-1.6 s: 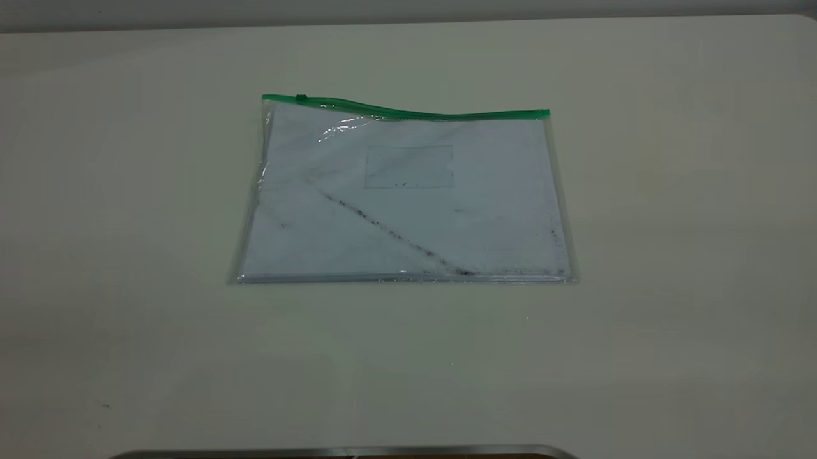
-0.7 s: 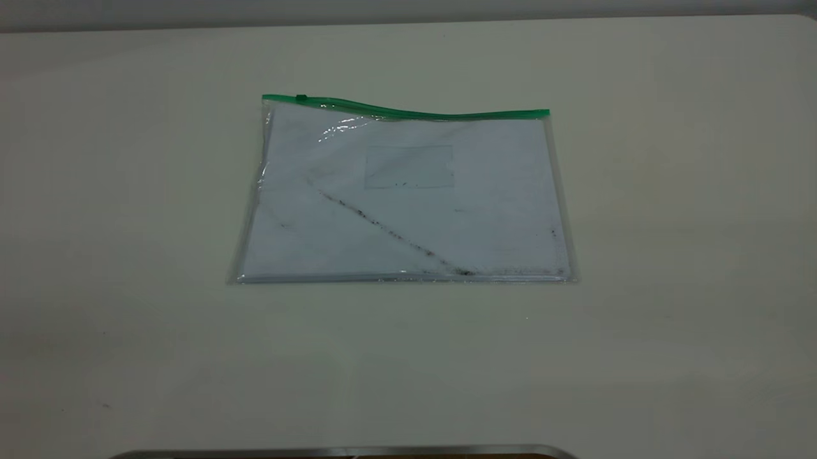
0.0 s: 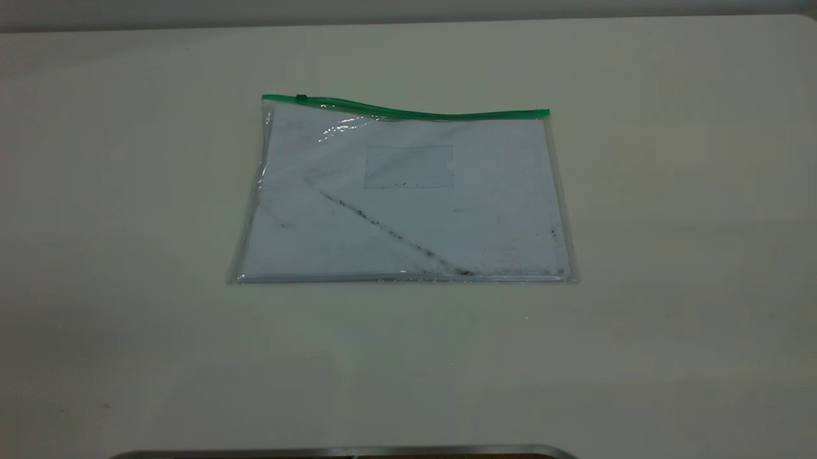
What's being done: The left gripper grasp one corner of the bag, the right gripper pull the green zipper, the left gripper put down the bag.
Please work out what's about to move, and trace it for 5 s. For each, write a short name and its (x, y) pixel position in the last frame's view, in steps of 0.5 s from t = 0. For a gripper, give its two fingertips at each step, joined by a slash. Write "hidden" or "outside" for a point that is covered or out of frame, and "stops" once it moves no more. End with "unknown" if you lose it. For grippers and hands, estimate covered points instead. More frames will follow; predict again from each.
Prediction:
clear document bag with green zipper: (407, 193) (407, 193) (407, 193) (407, 193) (407, 193) (407, 193) (405, 191) (394, 184) (379, 175) (381, 196) (384, 218)
robot's left gripper: outside outside outside outside (102, 61)/(144, 55) (228, 114)/(255, 104) (286, 145)/(311, 136) (290, 104)/(293, 104) (297, 90)/(297, 94) (308, 103)/(308, 106) (322, 105)/(321, 109)
robot's right gripper: outside outside outside outside (511, 5)/outside (488, 5)/outside (486, 2)/outside outside outside (337, 42)/(358, 33) (337, 70)/(359, 63)

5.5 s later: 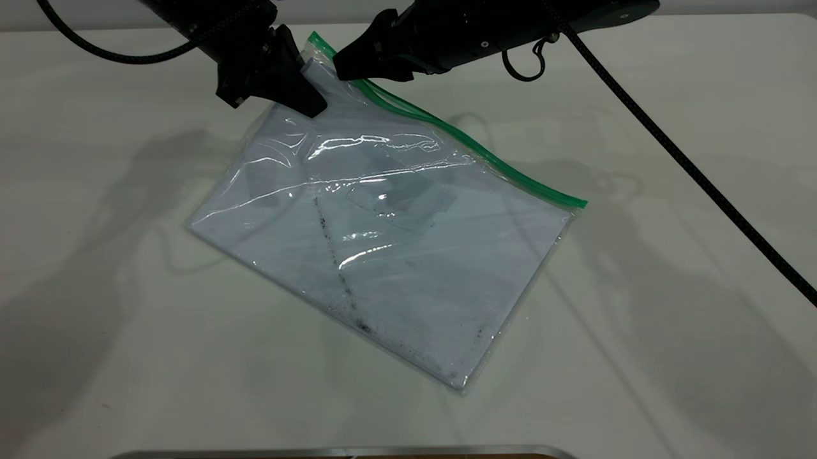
clear document bag with green zipper: (384, 219) (384, 219) (389, 216) (388, 213) (375, 200) (364, 184) (354, 173) (344, 164) (335, 156) (343, 165) (346, 168)
robot's left gripper: (322, 105)/(321, 109) (322, 105)/(321, 108) (328, 96)/(327, 99) (330, 94)/(330, 96) (319, 75)/(319, 77) (322, 62)/(323, 65) (331, 21)/(331, 24) outside (301, 37)/(301, 40) (316, 45)/(316, 48) (316, 46)/(316, 48)
robot's right gripper: (337, 64)/(358, 59) (347, 65)/(357, 63) (353, 63)/(355, 62) (368, 65)/(369, 65) (382, 69)/(383, 68) (405, 92)/(407, 92) (464, 96)/(465, 95) (474, 97)/(476, 96) (437, 91)/(451, 87) (424, 83)/(438, 77) (419, 89)/(432, 83)

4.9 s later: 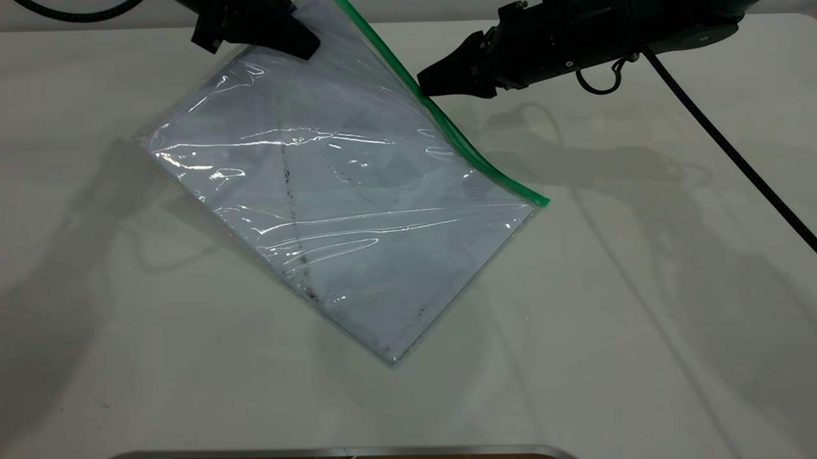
clear document bag with green zipper: (346, 168) (346, 168) (350, 166) (333, 129) (326, 117) (338, 127) (368, 168) (399, 209) (405, 217) stops
robot's left gripper: (316, 46)/(316, 48) (317, 46)/(316, 49) (320, 38)/(320, 41) outside outside outside (339, 58)/(345, 58) outside outside outside outside
robot's right gripper: (421, 82)/(435, 76) (414, 95)/(427, 88) (422, 96)/(423, 95) (461, 110)/(462, 109) (505, 156)/(507, 155) (515, 152)/(520, 148) outside outside outside outside outside

